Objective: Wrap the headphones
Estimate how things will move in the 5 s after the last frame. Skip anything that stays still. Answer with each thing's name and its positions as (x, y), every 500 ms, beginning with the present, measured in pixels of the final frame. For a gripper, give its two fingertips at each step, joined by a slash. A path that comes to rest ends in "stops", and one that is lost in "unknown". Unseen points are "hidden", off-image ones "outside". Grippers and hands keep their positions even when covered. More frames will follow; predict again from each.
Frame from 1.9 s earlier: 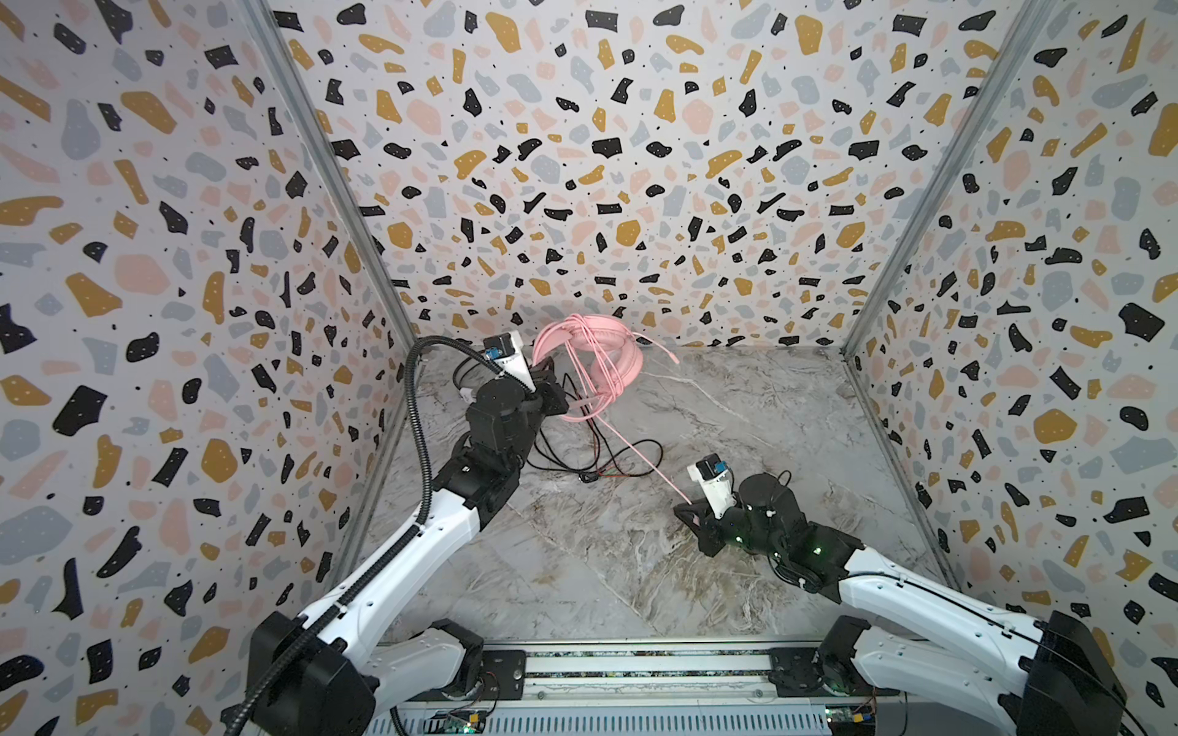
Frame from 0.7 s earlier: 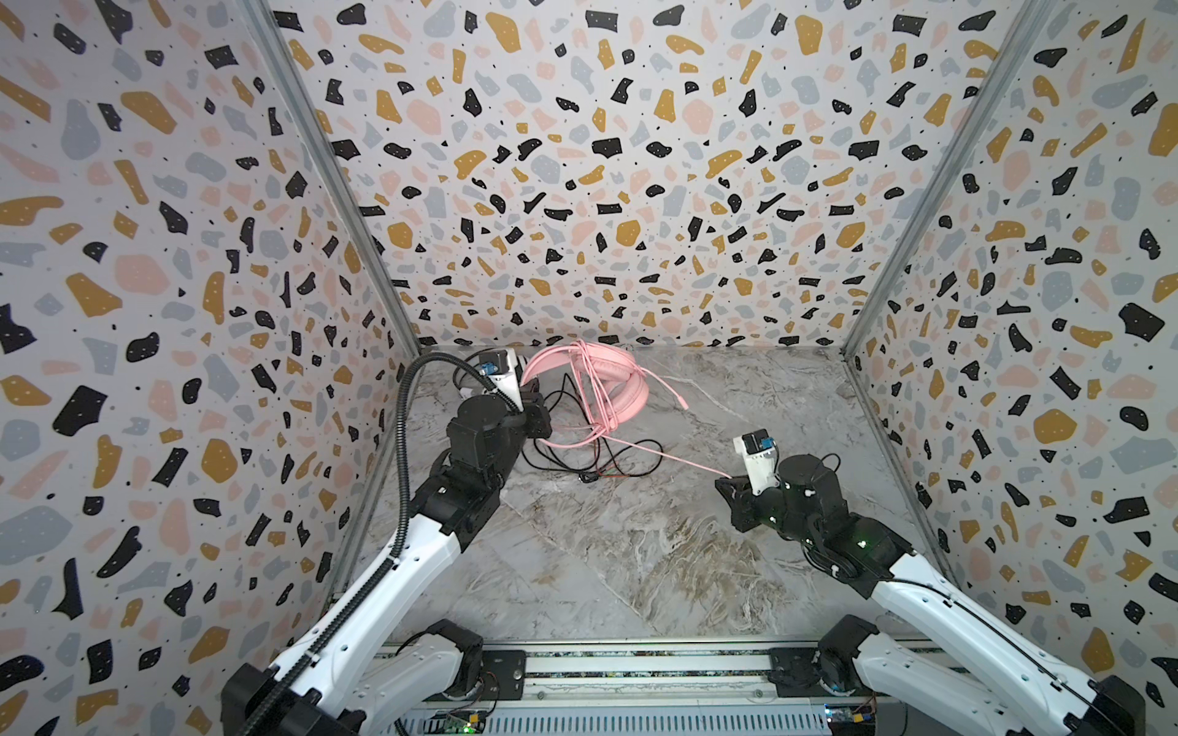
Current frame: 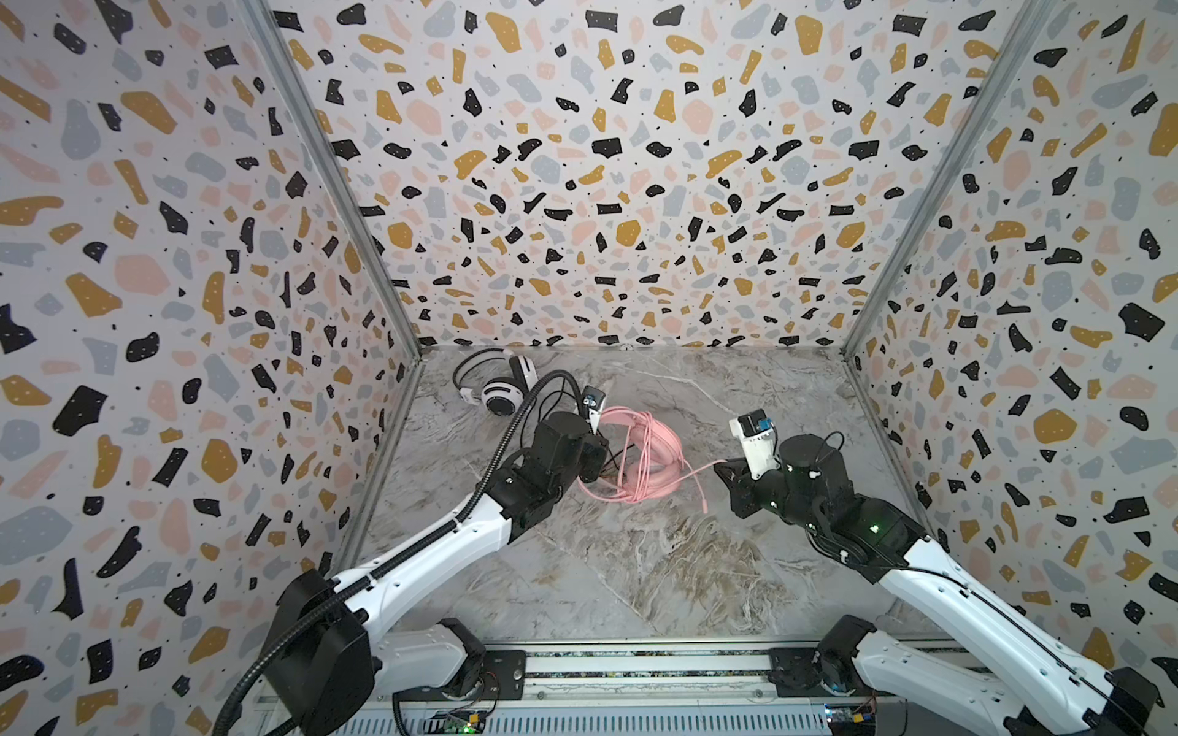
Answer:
pink headphones: (631, 456) (655, 477) (666, 481) (674, 486) (677, 500) (677, 510) (708, 498) (738, 488) (747, 482) (734, 469) (720, 456)
robot's left gripper: (591, 427)/(593, 428) (618, 442)/(620, 444) (641, 454)/(643, 456) (654, 468)/(656, 470) (659, 482)/(660, 484) (662, 486)/(663, 487) (685, 464)/(686, 466) (708, 448)/(713, 451) (714, 427)/(732, 438) (702, 407)/(730, 428) (703, 392)/(736, 419)
robot's right gripper: (714, 466)/(716, 465) (712, 458)/(715, 457) (709, 444)/(711, 443) (703, 445)/(706, 443) (701, 450)/(706, 447) (693, 460)/(697, 457) (715, 451)/(720, 450) (747, 443)/(751, 444) (769, 439)/(774, 441) (764, 446)/(775, 450) (763, 446)/(774, 451)

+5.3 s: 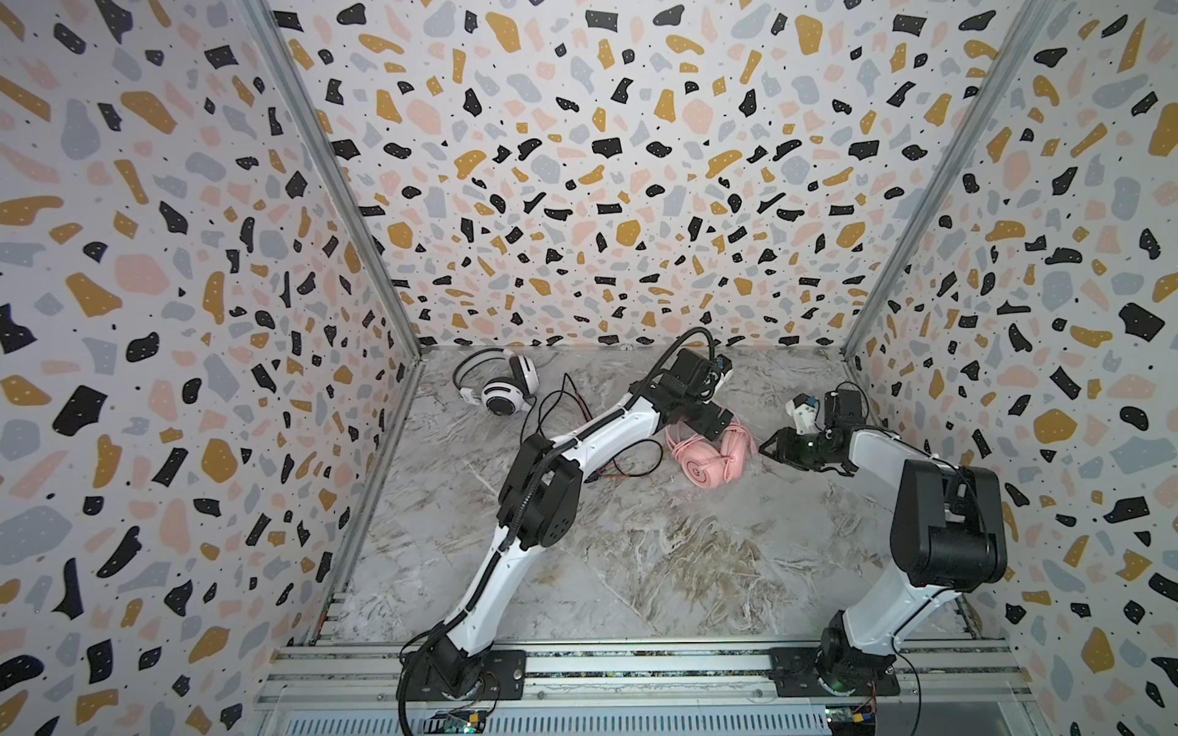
pink headphones: (712, 451) (710, 447) (710, 447) (729, 446) (744, 445) stops
white and black headphones: (499, 383) (499, 383) (499, 383) (499, 383) (499, 383) (499, 383) (499, 383) (499, 395) (499, 409) (505, 430) (529, 466)
robot's left gripper: (698, 399)/(731, 425) (646, 397)/(686, 419) (636, 456)/(673, 459) (704, 456)/(740, 461) (625, 420)/(665, 427) (481, 390)/(517, 374) (465, 382)/(489, 356) (466, 401)/(482, 382) (465, 408)/(469, 404) (465, 430)/(470, 425) (479, 461)/(485, 456)
robot's right gripper: (762, 446)/(774, 451) (768, 433)/(780, 437) (777, 423)/(790, 426) (775, 423)/(788, 426) (752, 427)/(765, 429) (725, 430)/(737, 429) (726, 435)/(738, 434) (726, 435)/(738, 434) (724, 438)/(736, 436) (650, 456)/(669, 449) (581, 448)/(605, 438)

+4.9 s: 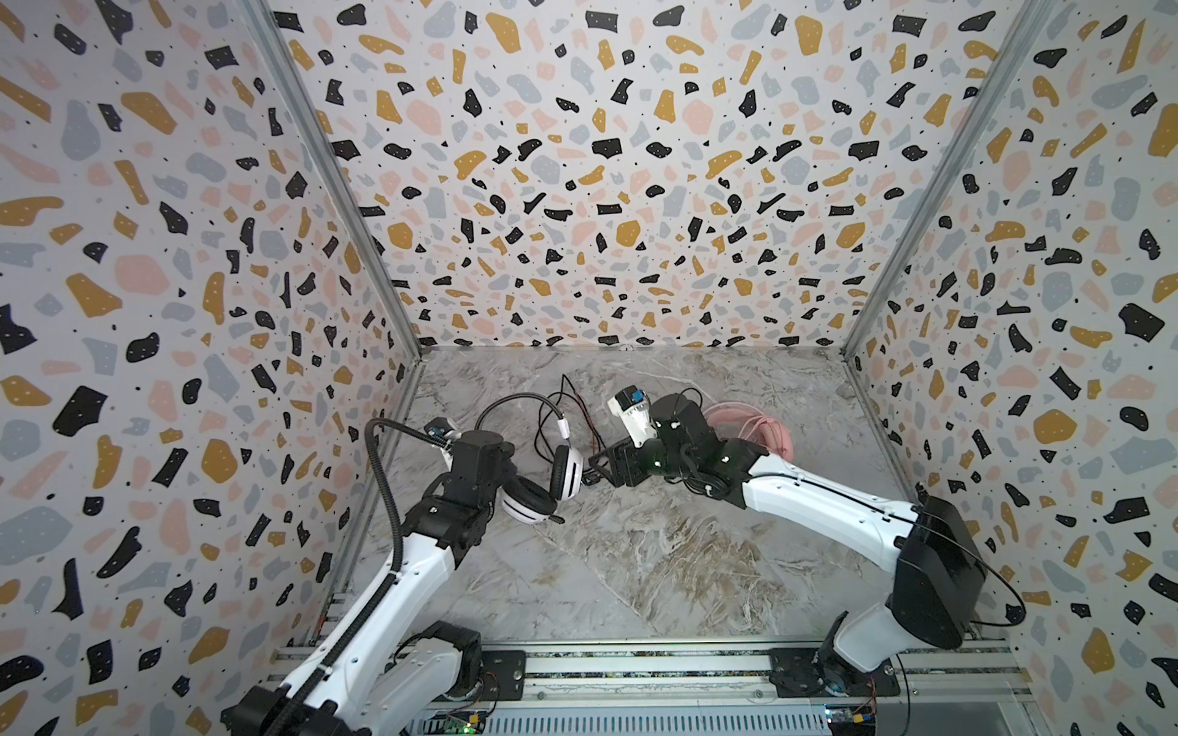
white and black headphones: (530, 464) (525, 473) (536, 472) (559, 472) (580, 475) (589, 477) (586, 481) (560, 442) (551, 368) (539, 330) (524, 290)
robot's left gripper: (482, 457)/(488, 452) (476, 469)/(482, 464) (483, 468)/(488, 464) (495, 476)/(529, 461) (521, 436)/(562, 439) (539, 455)/(558, 459) (538, 459)/(544, 460) (505, 441)/(508, 441) (501, 358)/(504, 357) (497, 328)/(499, 327) (489, 288)/(490, 287)
robot's right gripper: (589, 458)/(612, 447) (547, 438)/(571, 427) (548, 426)/(557, 422) (579, 427)/(585, 424) (594, 432)/(599, 427) (580, 434)/(586, 428) (581, 440)/(594, 427) (626, 421)/(650, 405) (621, 480)/(642, 463) (617, 460)/(637, 444) (624, 461)/(641, 451)

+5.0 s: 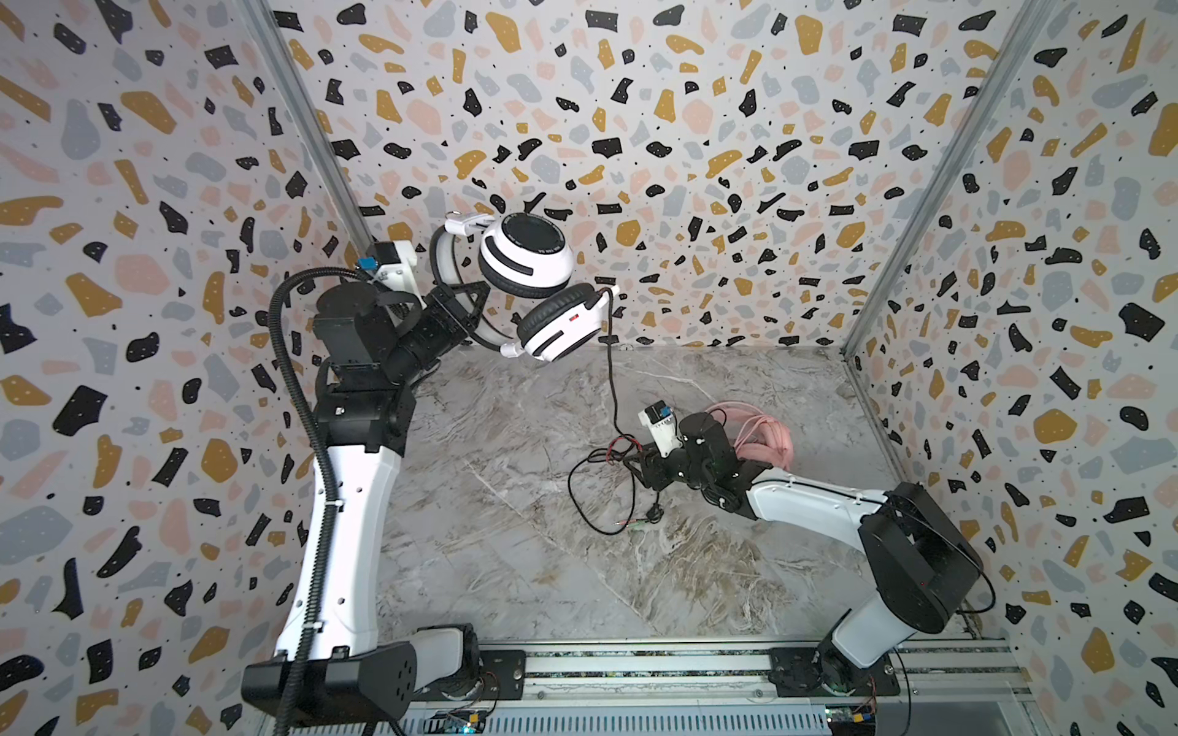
white and black headphones: (523, 287) (510, 277) (504, 271) (509, 288) (517, 314) (524, 341) (526, 343) (521, 349) (508, 370) (546, 405) (598, 456)
robot's left gripper: (489, 288)/(490, 287) (479, 285)/(480, 284) (467, 273)/(468, 272) (470, 286)/(471, 285) (472, 299)/(474, 298) (476, 350)/(477, 349) (479, 360)/(480, 359) (480, 351)/(481, 350) (446, 376)/(449, 375) (477, 392)/(479, 391) (550, 424)/(552, 425)
robot's right gripper: (623, 459)/(640, 449) (677, 426)/(685, 422) (651, 440)/(671, 422) (587, 452)/(603, 429) (597, 454)/(601, 449) (655, 430)/(655, 430) (604, 477)/(618, 463) (578, 477)/(579, 476) (643, 448)/(644, 447) (683, 389)/(684, 388) (681, 368)/(681, 367)

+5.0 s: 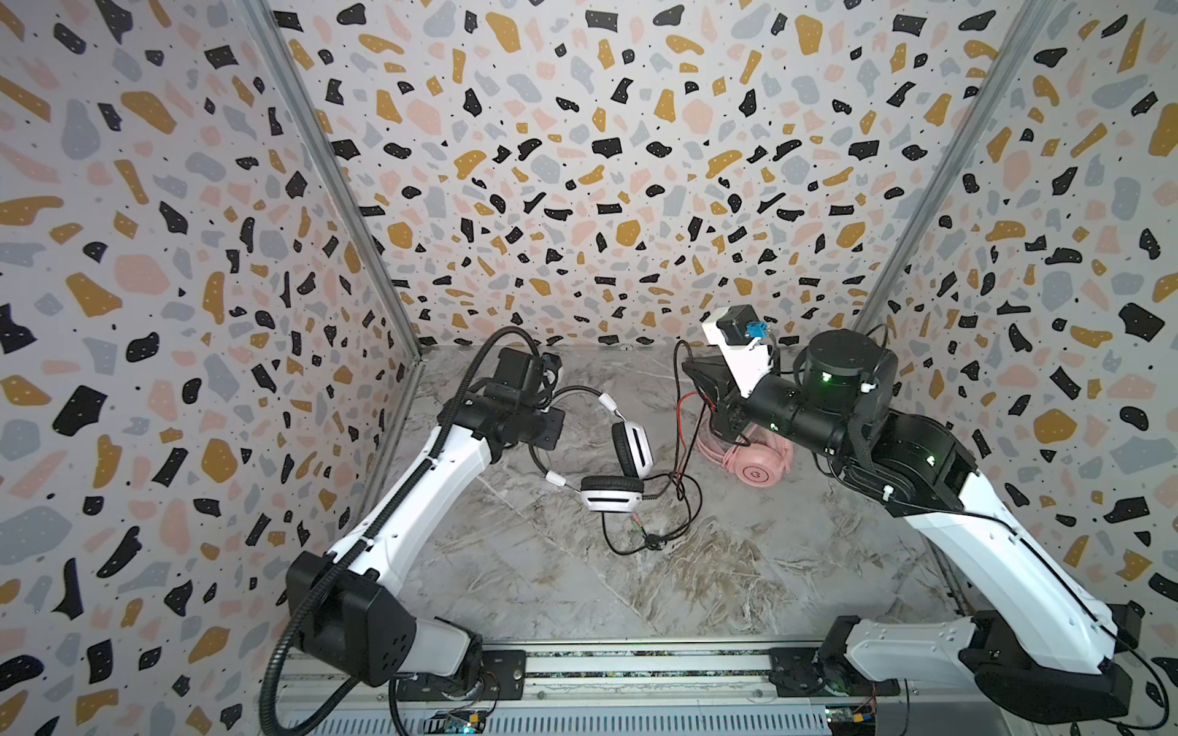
white and black headphones: (598, 456) (626, 481) (647, 498) (654, 498) (647, 487) (638, 427) (626, 372) (619, 352) (607, 340) stops
robot's left gripper: (550, 424)/(552, 425) (582, 446)/(584, 447) (615, 462)/(617, 463) (633, 451)/(635, 452) (636, 427)/(637, 428) (625, 385)/(626, 386) (599, 345)/(601, 345) (598, 341)/(600, 340) (582, 333)/(583, 332) (574, 332)/(576, 332) (573, 339)/(574, 338)
robot's right gripper: (681, 368)/(681, 367) (661, 346)/(662, 345) (660, 330)/(660, 329) (673, 365)/(674, 365) (681, 396)/(697, 390) (694, 424)/(716, 415) (672, 478)/(686, 456) (638, 468)/(647, 444) (645, 476)/(655, 453) (649, 477)/(659, 457) (616, 474)/(619, 470)

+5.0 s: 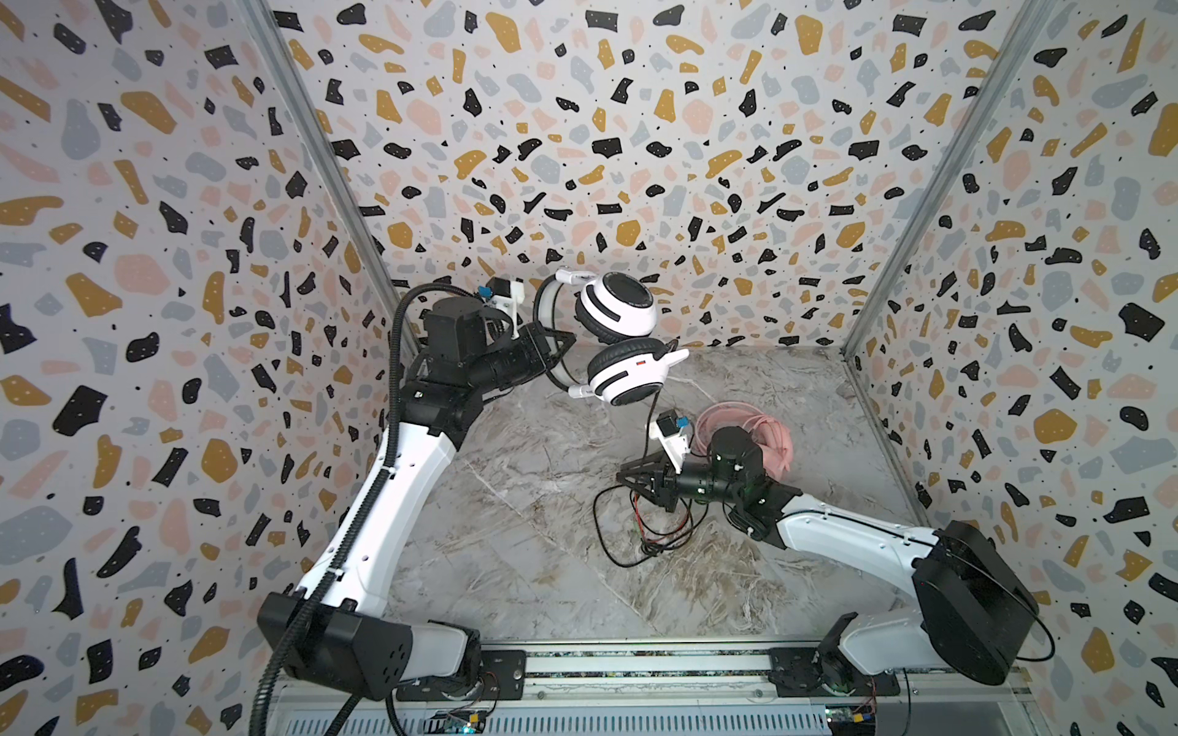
white and black headphones: (606, 339) (565, 335) (550, 339) (589, 383) (593, 414) (597, 422) (582, 373) (611, 386) (624, 403) stops
robot's left gripper: (573, 339)/(575, 338) (517, 344)/(519, 343) (494, 355)/(496, 353) (532, 378)/(534, 378) (533, 396)/(536, 396) (535, 406)/(538, 406) (526, 376)/(528, 375) (565, 387)/(568, 386) (570, 393)/(572, 393) (560, 396)/(563, 396) (561, 398)/(564, 399)
robot's right gripper: (616, 476)/(620, 470) (646, 453)/(646, 453) (610, 488)/(610, 488) (579, 459)/(580, 458) (640, 398)/(641, 398) (650, 405)/(651, 404) (657, 462)/(658, 461) (603, 429)/(604, 428) (637, 407)/(638, 406) (641, 400)/(641, 400) (648, 390)/(649, 389)

